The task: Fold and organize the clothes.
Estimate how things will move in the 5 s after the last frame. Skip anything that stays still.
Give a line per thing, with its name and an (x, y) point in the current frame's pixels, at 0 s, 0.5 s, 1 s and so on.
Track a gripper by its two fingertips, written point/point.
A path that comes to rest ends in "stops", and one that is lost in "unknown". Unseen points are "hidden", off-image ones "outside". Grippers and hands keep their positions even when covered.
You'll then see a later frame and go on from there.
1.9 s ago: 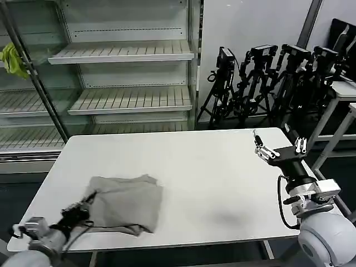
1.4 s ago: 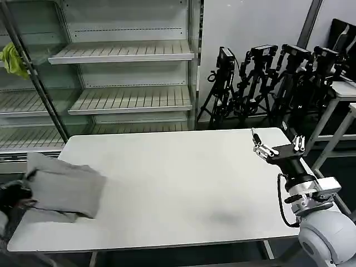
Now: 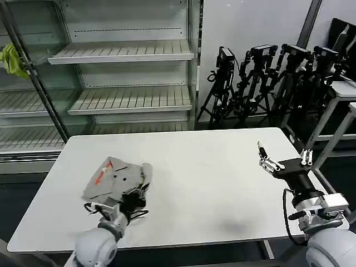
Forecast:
gray folded shirt: (118, 183) (139, 185) (139, 185) (139, 185) (139, 185) (139, 185) (140, 185) (141, 184) (153, 185) (172, 187) (185, 188)
robot's left gripper: (145, 180)/(146, 181) (151, 165)/(169, 169) (138, 152)/(158, 157) (90, 151)/(114, 155) (62, 164)/(89, 164) (55, 169)/(82, 168) (53, 170)/(77, 169) (51, 169)/(75, 168) (55, 167)/(78, 166) (64, 165)/(86, 164) (69, 164)/(90, 164)
robot's right gripper: (262, 141)/(289, 135) (260, 146)/(288, 140) (251, 153)/(276, 148) (205, 177)/(226, 174) (172, 202)/(191, 198) (161, 207)/(180, 202) (160, 200)/(169, 198) (163, 200)/(163, 200) (176, 198)/(176, 198) (204, 191)/(204, 191) (212, 190)/(231, 184)

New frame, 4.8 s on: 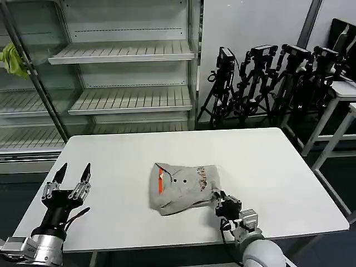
robot's left gripper: (65, 164)/(87, 164) (71, 164)/(93, 164) (79, 152)/(101, 153) (86, 129)/(111, 135) (91, 116)/(115, 123) (92, 116)/(116, 122) (93, 117)/(117, 124) (93, 118)/(117, 124) (89, 120)/(113, 125) (87, 121)/(111, 127) (86, 122)/(111, 128)
robot's right gripper: (206, 192)/(224, 186) (219, 190)/(238, 183) (234, 166)/(256, 158) (265, 135)/(292, 128) (286, 127)/(317, 118) (294, 122)/(325, 114) (292, 117)/(323, 109) (290, 116)/(321, 108) (294, 112)/(327, 104) (292, 113)/(324, 104) (286, 117)/(317, 110)

